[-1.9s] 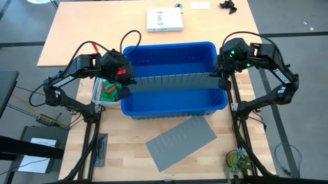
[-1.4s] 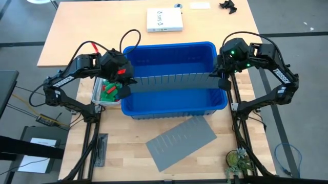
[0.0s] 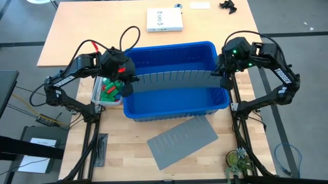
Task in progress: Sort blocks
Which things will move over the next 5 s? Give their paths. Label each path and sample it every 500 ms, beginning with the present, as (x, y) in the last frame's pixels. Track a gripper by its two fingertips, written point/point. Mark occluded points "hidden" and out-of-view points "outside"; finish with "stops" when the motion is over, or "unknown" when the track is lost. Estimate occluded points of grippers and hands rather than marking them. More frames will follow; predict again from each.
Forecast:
gray slotted divider: (175, 81) (175, 81) (175, 81) (175, 82) (175, 84) (175, 87) (174, 93) (173, 99) stops
robot's left gripper: (140, 79)/(140, 80) (140, 81)/(140, 82) (140, 81)/(140, 82) (139, 83)/(139, 84) (139, 86)/(139, 86) (140, 89)/(140, 90) (142, 94)/(142, 95) (142, 100)/(142, 101) (144, 93)/(144, 97) (138, 79)/(139, 86) (146, 58)/(149, 64)
robot's right gripper: (210, 76)/(210, 76) (210, 76)/(210, 76) (210, 76)/(210, 76) (210, 76)/(210, 76) (209, 79)/(209, 79) (207, 84)/(207, 84) (205, 89)/(205, 89) (204, 94)/(204, 94) (203, 91)/(204, 88) (207, 93)/(207, 86) (196, 111)/(195, 103)

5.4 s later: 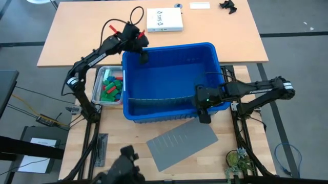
blue plastic bin: (174, 82) (174, 82) (175, 82) (174, 81) (177, 71) (180, 66) (183, 64) (185, 62) (185, 64) stops
gray slotted divider: (173, 101) (173, 101) (174, 102) (176, 100) (182, 90) (189, 83) (194, 78) (199, 74) (201, 73) (204, 72) (204, 72)
robot's left gripper: (147, 47)/(149, 53) (148, 49)/(149, 55) (149, 52)/(150, 55) (149, 51)/(150, 54) (146, 40)/(148, 43) (145, 44)/(147, 47) (146, 45)/(148, 48) (148, 51)/(150, 54) (151, 50)/(154, 56) (155, 78)/(154, 85) (155, 86)/(153, 93)
robot's right gripper: (192, 113)/(191, 105) (191, 113)/(190, 105) (192, 112)/(191, 105) (194, 110)/(193, 106) (203, 96)/(203, 92) (210, 87)/(210, 83) (211, 86)/(213, 77) (190, 95)/(192, 87) (184, 105)/(184, 97) (182, 114)/(183, 107) (180, 114)/(182, 108)

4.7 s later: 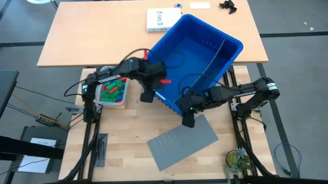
blue plastic bin: (186, 65) (186, 65) (180, 63) (172, 65) (171, 67) stops
gray slotted divider: (204, 72) (204, 72) (197, 69) (190, 65) stops
robot's left gripper: (156, 85)/(155, 93) (155, 87)/(153, 95) (154, 89)/(154, 94) (162, 98)/(162, 102) (169, 102)/(168, 107) (168, 96)/(167, 105) (156, 97)/(157, 106) (146, 126)/(149, 133) (144, 145)/(149, 149) (148, 140)/(153, 144) (137, 129)/(142, 133)
robot's right gripper: (181, 114)/(182, 107) (179, 114)/(181, 108) (181, 110)/(182, 106) (195, 106)/(196, 102) (198, 104)/(199, 98) (200, 106)/(202, 96) (209, 119)/(210, 111) (210, 131)/(211, 125) (208, 133)/(211, 128) (207, 132)/(209, 127) (202, 133)/(204, 129)

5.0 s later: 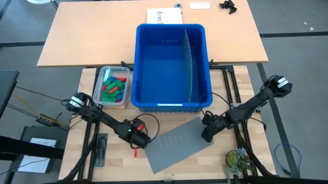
robot's left gripper: (137, 129)/(142, 133) (144, 138)/(149, 143) (142, 156)/(148, 158) (146, 158)/(151, 160) (146, 158)/(151, 159) (148, 156)/(154, 158) (150, 156)/(155, 157) (150, 157)/(155, 159) (151, 156)/(156, 158) (151, 155)/(155, 158) (147, 153)/(151, 160)

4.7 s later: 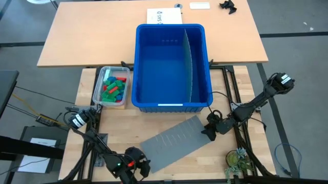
gray slotted divider: (176, 144) (175, 146) (175, 147) (175, 148) (175, 148) (175, 148) (175, 148) (174, 150) (172, 151) stops
robot's left gripper: (148, 154)/(153, 158) (147, 154)/(148, 161) (156, 153)/(153, 158) (155, 159)/(152, 165) (151, 162)/(147, 167) (155, 160)/(151, 164) (160, 157)/(156, 161) (165, 153)/(163, 157) (166, 153)/(167, 161) (157, 163)/(162, 170) (140, 166)/(146, 169)
robot's right gripper: (201, 133)/(203, 129) (201, 133)/(203, 129) (201, 133)/(203, 129) (202, 134)/(203, 129) (202, 134)/(203, 129) (199, 134)/(201, 130) (199, 134)/(201, 130) (199, 136)/(201, 132) (200, 136)/(201, 132) (200, 138)/(200, 133) (199, 143)/(197, 137)

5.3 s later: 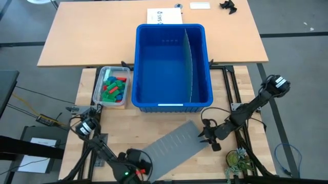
gray slotted divider: (172, 152) (170, 144) (173, 143) (173, 143) (173, 143) (173, 143) (173, 143) (173, 142) (172, 141) (170, 141) (172, 144)
robot's left gripper: (136, 155)/(143, 158) (138, 141)/(145, 143) (136, 160)/(143, 162) (140, 161)/(146, 163) (143, 158)/(149, 160) (140, 161)/(146, 162) (142, 158)/(148, 159) (144, 157)/(150, 157) (149, 154)/(154, 154) (151, 149)/(154, 151) (154, 150)/(158, 153)
robot's right gripper: (200, 142)/(198, 138) (198, 140)/(197, 134) (200, 138)/(201, 132) (201, 142)/(201, 136) (204, 142)/(206, 137) (205, 136)/(208, 132) (203, 134)/(206, 130) (198, 135)/(201, 132) (196, 137)/(199, 133) stops

